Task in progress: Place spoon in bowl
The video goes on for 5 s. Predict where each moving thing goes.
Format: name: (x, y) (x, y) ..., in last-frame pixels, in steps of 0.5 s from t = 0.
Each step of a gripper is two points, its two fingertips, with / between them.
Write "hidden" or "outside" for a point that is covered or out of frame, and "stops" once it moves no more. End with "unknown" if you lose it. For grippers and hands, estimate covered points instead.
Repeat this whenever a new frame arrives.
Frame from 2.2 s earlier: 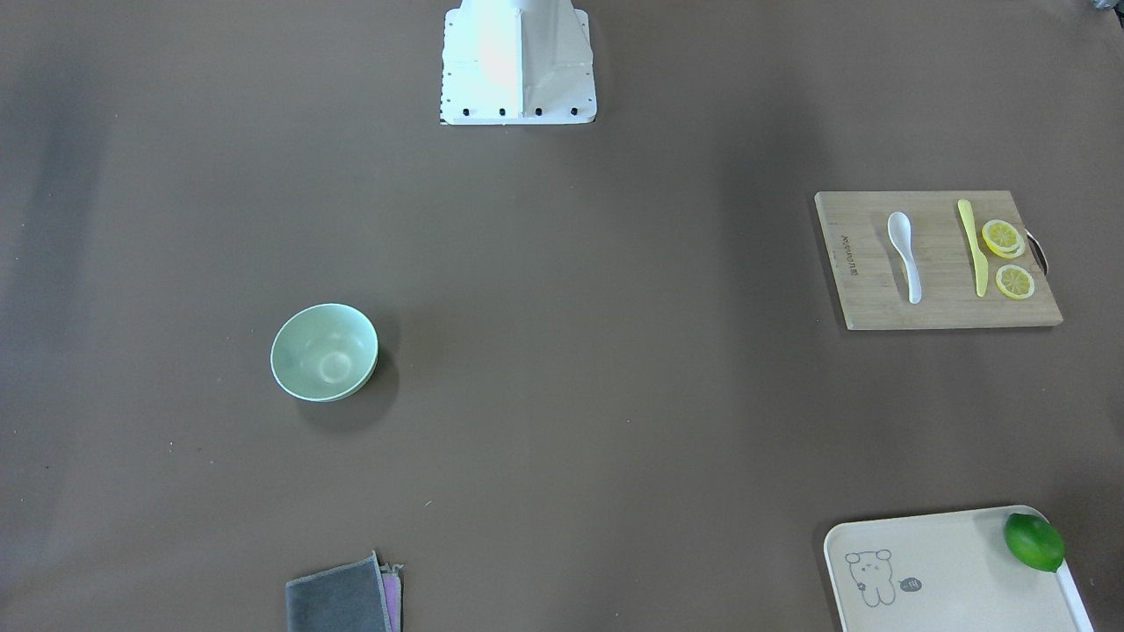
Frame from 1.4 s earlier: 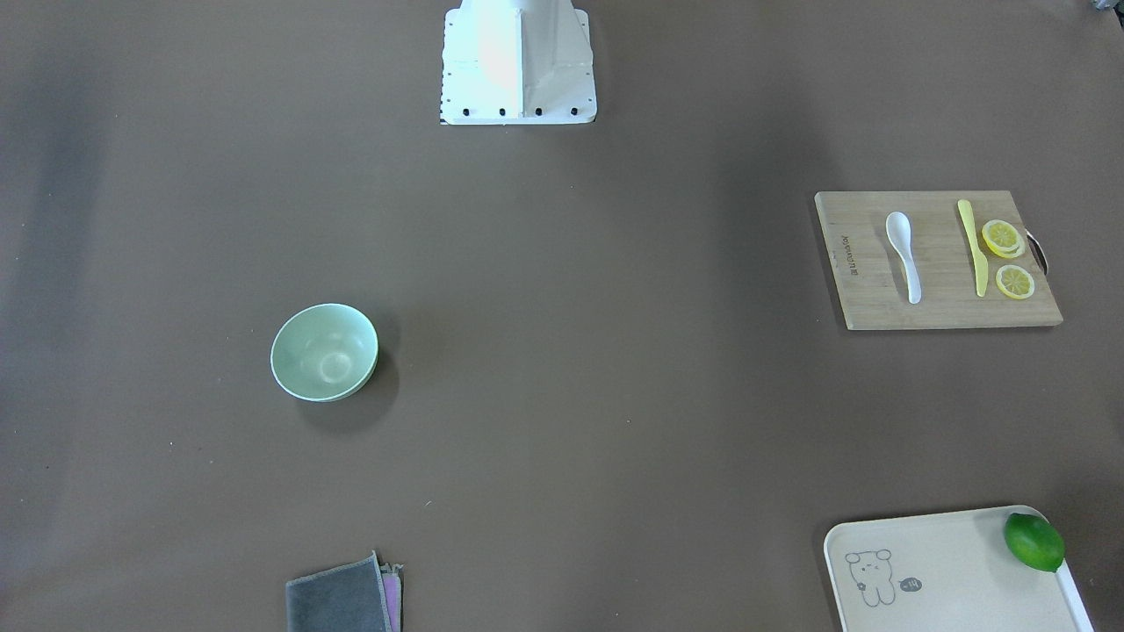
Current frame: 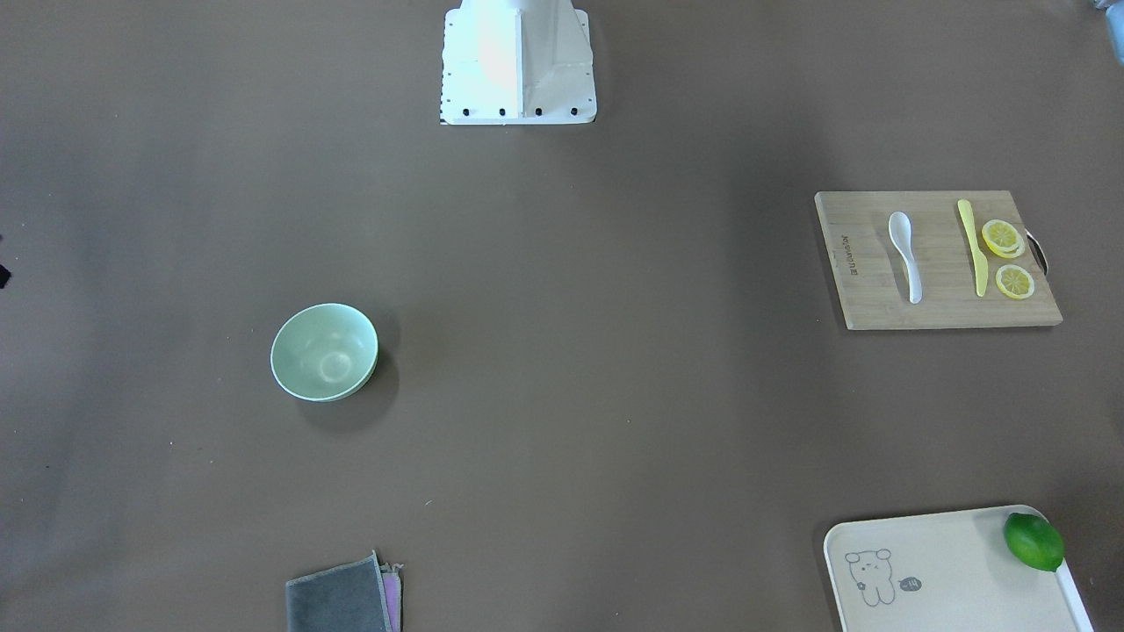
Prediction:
light green bowl: (325, 353) (325, 353) (325, 353) (347, 349) (445, 330) (488, 314) (522, 298) stops
robot's left gripper: outside outside/(1106, 232) outside/(1102, 233) outside/(1099, 234) outside/(1089, 234) outside/(1074, 235) outside/(1058, 237) (1037, 251)/(984, 249) (985, 251)/(937, 255) (956, 266)/(917, 270) (929, 277)/(902, 279)
robot's right gripper: (1, 287)/outside (241, 321)/(180, 317) (313, 329)/(262, 323) (320, 343)/(304, 340) (401, 329)/(399, 329) (490, 282)/(486, 281) (481, 307)/(438, 300) (292, 353)/(214, 352) outside outside outside

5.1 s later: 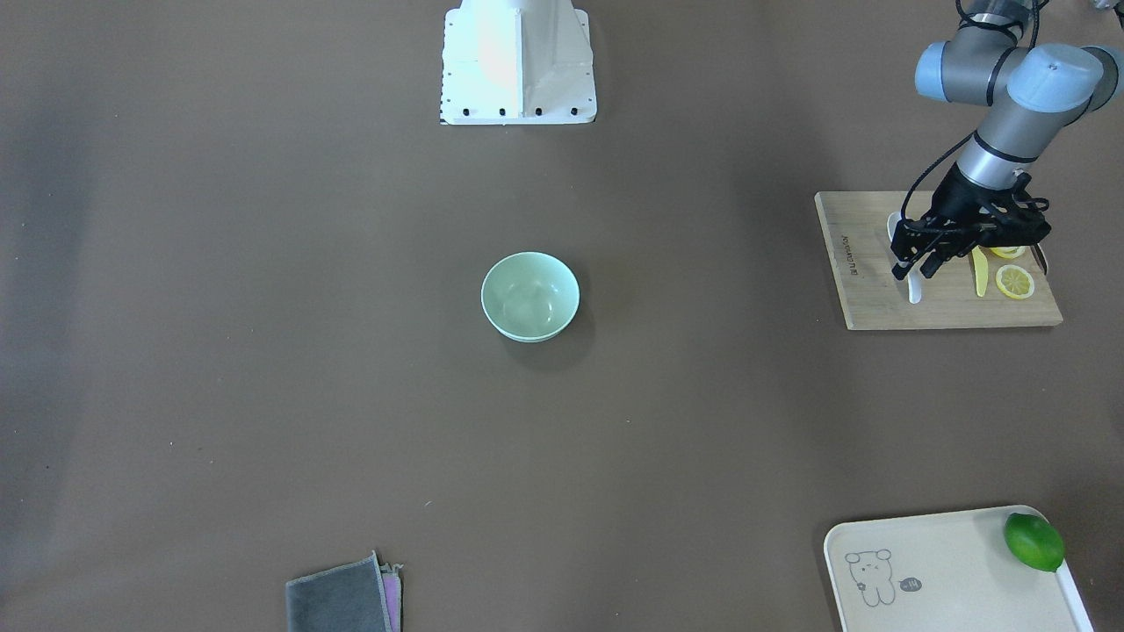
white spoon: (904, 255) (868, 263) (832, 271) (796, 279) (709, 291) (621, 303) (548, 312) stops
robot's left gripper: (925, 277)/(898, 279) (919, 277)/(895, 278) (906, 278)/(897, 278) (812, 304)/(804, 305) (635, 309)/(626, 310) (570, 310)/(560, 312) (619, 297)/(572, 300) (813, 252)/(745, 253) (1110, 223)/(1030, 207) outside outside

